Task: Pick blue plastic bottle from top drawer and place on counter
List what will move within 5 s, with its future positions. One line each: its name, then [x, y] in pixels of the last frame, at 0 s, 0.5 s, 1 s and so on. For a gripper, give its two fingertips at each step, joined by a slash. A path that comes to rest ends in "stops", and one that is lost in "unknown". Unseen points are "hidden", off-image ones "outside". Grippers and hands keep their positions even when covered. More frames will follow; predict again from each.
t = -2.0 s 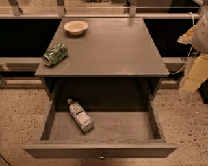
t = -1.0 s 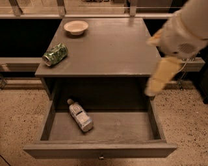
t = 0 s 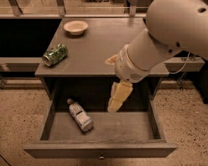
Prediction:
clear plastic bottle with blue label: [81, 116] [81, 116] [81, 116] [81, 116] [81, 116] [81, 116] [81, 116] [80, 116] [77, 117] [75, 118] [73, 116]
robot gripper with yellow fingers: [110, 112]/[106, 62] [105, 118]/[102, 69] [91, 134]/[95, 87] [78, 137]/[86, 93] [70, 127]/[82, 87] [68, 129]/[81, 92] [67, 133]/[82, 98] [68, 133]/[82, 102] [71, 127]/[81, 109] [72, 126]/[80, 111] [72, 123]/[78, 109]

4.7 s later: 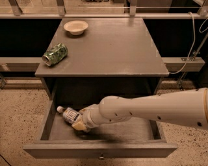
clear plastic bottle with blue label: [74, 118] [72, 115] [74, 104] [75, 94] [77, 93] [79, 87] [88, 73] [98, 63] [101, 60] stops
robot gripper with yellow fingers: [72, 126]/[79, 111] [71, 122]/[78, 108] [74, 112]/[79, 97] [78, 103]/[82, 88] [79, 102]/[82, 86] [82, 97]/[84, 79] [92, 82]/[93, 64] [103, 70]/[103, 54] [105, 64]/[105, 53] [105, 64]/[105, 52] [107, 66]/[107, 50]

